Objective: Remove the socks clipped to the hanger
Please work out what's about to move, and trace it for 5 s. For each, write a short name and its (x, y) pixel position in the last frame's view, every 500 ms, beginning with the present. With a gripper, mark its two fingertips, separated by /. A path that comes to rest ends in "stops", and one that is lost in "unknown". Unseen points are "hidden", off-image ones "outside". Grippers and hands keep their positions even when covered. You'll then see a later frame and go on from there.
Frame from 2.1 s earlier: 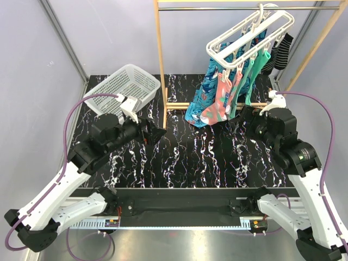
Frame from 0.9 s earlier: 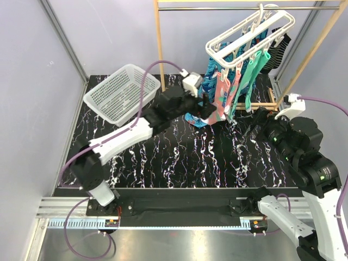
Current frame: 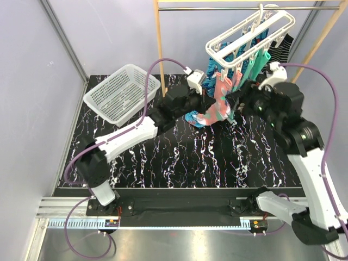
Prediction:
pink patterned sock: (216, 104) (217, 104) (217, 102) (212, 102) (210, 103) (213, 105) (215, 106) (215, 106) (214, 107) (197, 107) (152, 96)
robot's left gripper: (215, 100)/(215, 100) (208, 95)/(222, 101) (216, 96)/(229, 100) (213, 101)/(213, 101) (214, 102)/(214, 102) (216, 104)/(216, 104) (218, 105)/(218, 105) (217, 105)/(217, 105) (218, 105)/(218, 105) (208, 114)/(208, 114) (148, 84)/(148, 84)
robot's right gripper: (227, 95)/(241, 97) (228, 85)/(243, 86) (238, 88)/(254, 88) (229, 87)/(243, 88) (218, 77)/(230, 79) (217, 68)/(229, 71) (218, 68)/(228, 71) (217, 68)/(225, 71) (223, 67)/(223, 67) (224, 68)/(224, 68) (221, 72)/(230, 75)

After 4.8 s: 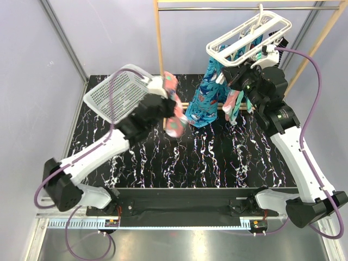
pink patterned sock: (173, 107) (119, 79) (114, 87) (122, 97) stops
pink patterned sock: (232, 95) (231, 94) (231, 94) (231, 95) (232, 93) (232, 94) (228, 101) (227, 103) (227, 104) (226, 106) (226, 112)
robot's left gripper: (174, 102)/(175, 102) (116, 66)/(116, 66) (115, 83)/(120, 80) (114, 93)/(128, 88) (141, 110)/(155, 109) (150, 116)/(163, 117) (172, 116)/(183, 119) (205, 116)/(217, 122) (217, 116)/(217, 116) (217, 119)/(217, 119) (219, 125)/(219, 125)
robot's right gripper: (224, 69)/(225, 69) (220, 90)/(236, 94) (231, 107)/(246, 110) (225, 109)/(240, 112) (216, 106)/(233, 109) (219, 102)/(226, 104) (222, 104)/(222, 104) (218, 108)/(218, 108) (218, 108)/(219, 109) (235, 94)/(246, 98) (242, 71)/(254, 75)

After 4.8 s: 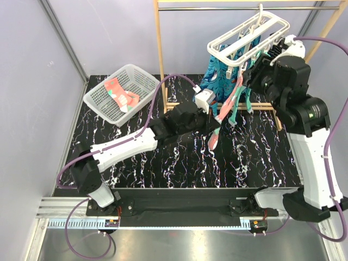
pink patterned sock: (226, 111) (226, 112) (227, 113) (228, 114) (228, 114) (230, 111) (233, 107) stops
robot's left gripper: (219, 124)/(219, 124) (220, 125)/(220, 125) (222, 128)/(222, 128) (223, 130)/(223, 130) (225, 132)/(225, 132) (225, 125)/(225, 125) (227, 123)/(227, 123) (229, 125)/(229, 125) (228, 130)/(228, 130) stops
robot's right gripper: (245, 73)/(256, 76) (239, 72)/(249, 75) (238, 71)/(249, 73) (240, 66)/(250, 68) (239, 64)/(249, 66) (240, 66)/(252, 69) (246, 64)/(257, 66) (243, 66)/(253, 68) (239, 68)/(249, 69) (240, 65)/(250, 66) (240, 65)/(249, 66)

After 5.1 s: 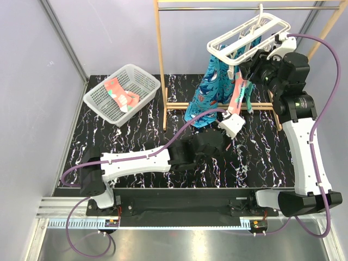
pink patterned sock: (235, 109) (236, 109) (236, 109) (238, 108) (238, 109) (236, 115) (212, 131) (140, 101) (127, 91) (130, 92) (130, 91)
robot's left gripper: (231, 129)/(231, 129) (233, 130)/(233, 130) (234, 130)/(234, 130) (235, 131)/(235, 131) (234, 131)/(234, 131) (231, 134)/(231, 134) (214, 131)/(214, 131) (123, 84)/(123, 84) (112, 89)/(123, 85) (130, 85)/(144, 83) (160, 116)/(171, 118)
robot's right gripper: (240, 65)/(250, 65) (240, 64)/(250, 65) (240, 65)/(249, 65) (246, 64)/(246, 64) (246, 64)/(246, 64) (246, 64)/(246, 64) (242, 65)/(250, 66) (236, 84)/(255, 87) (242, 90)/(262, 92) (247, 83)/(266, 90) (242, 89)/(258, 95)

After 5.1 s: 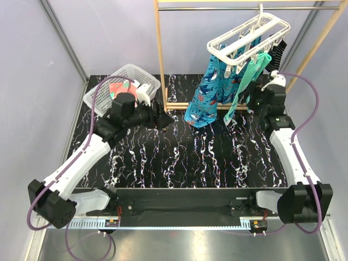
mint green sock: (243, 87) (243, 87) (243, 88) (243, 88) (242, 92) (240, 98) (240, 97) (240, 95) (236, 95) (236, 96) (237, 98)
robot's left gripper: (162, 117)/(174, 120) (167, 119)/(179, 123) (176, 122)/(188, 125) (175, 119)/(187, 123) (176, 120)/(188, 123) (197, 122)/(210, 130) (214, 111)/(229, 120) (222, 116)/(222, 116) (217, 120)/(217, 120) (217, 124)/(217, 124) (219, 127)/(219, 127)
robot's right gripper: (240, 95)/(256, 101) (245, 99)/(245, 99) (240, 93)/(247, 96) (233, 97)/(242, 100) (237, 101)/(237, 101) (231, 104)/(231, 104) (229, 102)/(229, 102) (230, 103)/(234, 105) (251, 73)/(259, 77) (258, 57)/(265, 60) (254, 56)/(262, 58)

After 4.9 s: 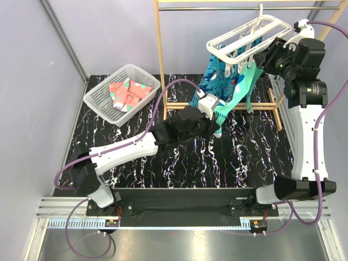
mint green sock: (237, 97) (237, 99) (238, 100) (238, 100) (238, 100) (238, 101) (239, 101) (239, 101) (239, 101) (239, 103) (214, 152)
mint green sock: (253, 80) (253, 81) (253, 82) (251, 85) (249, 89) (251, 88) (251, 88) (252, 88) (251, 88) (251, 88) (250, 90)
robot's left gripper: (219, 127)/(219, 127) (220, 129)/(220, 129) (223, 131)/(223, 131) (223, 132)/(223, 132) (223, 132)/(223, 132) (224, 132)/(224, 132) (225, 132)/(225, 132) stops
robot's right gripper: (255, 56)/(263, 58) (253, 56)/(261, 58) (251, 54)/(259, 56) (250, 55)/(259, 56) (251, 55)/(259, 56) (249, 56)/(257, 57) (249, 58)/(258, 59) (250, 57)/(257, 57) (252, 56)/(255, 57) (253, 54)/(255, 54) (253, 54)/(253, 54)

